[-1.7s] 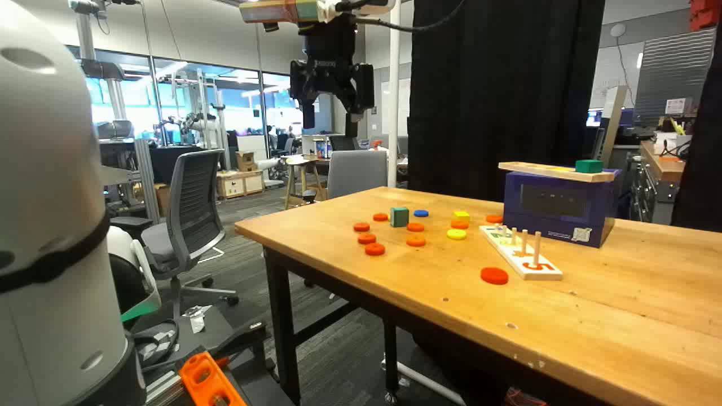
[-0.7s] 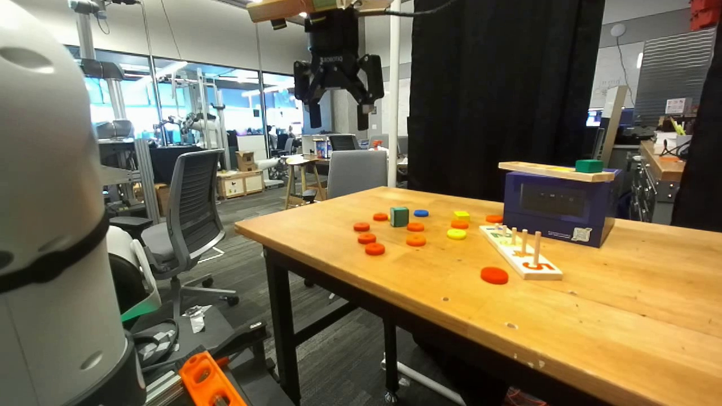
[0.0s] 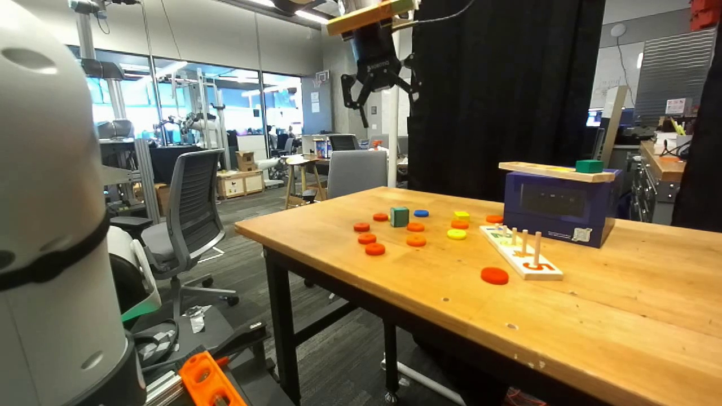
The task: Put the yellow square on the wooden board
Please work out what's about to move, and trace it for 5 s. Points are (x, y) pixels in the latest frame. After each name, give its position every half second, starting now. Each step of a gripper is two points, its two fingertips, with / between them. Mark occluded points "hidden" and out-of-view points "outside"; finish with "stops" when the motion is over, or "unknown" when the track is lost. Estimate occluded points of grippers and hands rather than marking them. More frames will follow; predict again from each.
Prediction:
yellow square block: (461, 215) (461, 215) (461, 215) (461, 215) (461, 215) (462, 215) (463, 215) (465, 215) (466, 203) (454, 156) (453, 132)
gripper: (413, 114)/(369, 126) (448, 138)/(408, 150) (471, 160)/(434, 171) (482, 180)/(445, 190) (475, 196)/(439, 203) (474, 208)/(438, 214) (479, 216)/(448, 220) (471, 216)/(458, 218) (473, 207)/(460, 208) (461, 157)/(448, 158) (462, 130)/(448, 130)

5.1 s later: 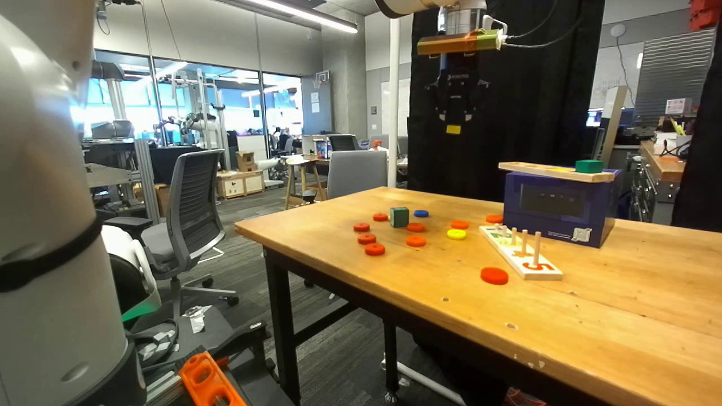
yellow square block: (453, 129) (468, 139) (488, 142) (504, 148) (515, 155) (525, 160) (530, 160) (535, 163) stops
gripper: (464, 131)/(450, 131) (477, 143)/(465, 141) (497, 144)/(487, 142) (514, 152)/(504, 149) (526, 159)/(516, 157) (536, 164)/(526, 161) (540, 165)/(529, 162) (542, 165)/(530, 162) (552, 164)/(523, 158) (553, 150)/(518, 145) (531, 84)/(495, 88)

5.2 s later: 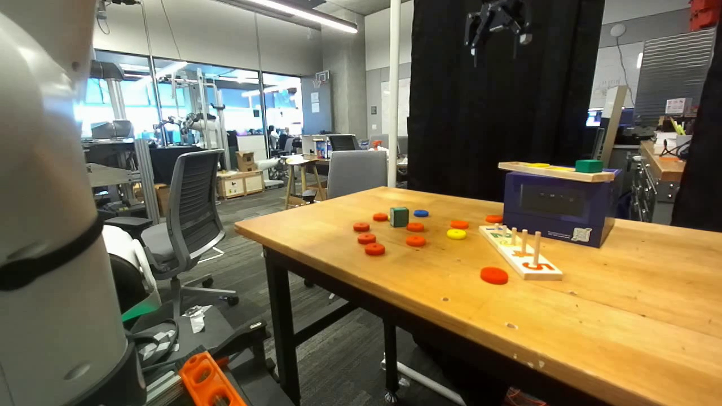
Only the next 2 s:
gripper: (521, 59)/(483, 68) (491, 32)/(450, 46) (457, 82)/(415, 90) (438, 103)/(388, 110) (421, 98)/(365, 105)

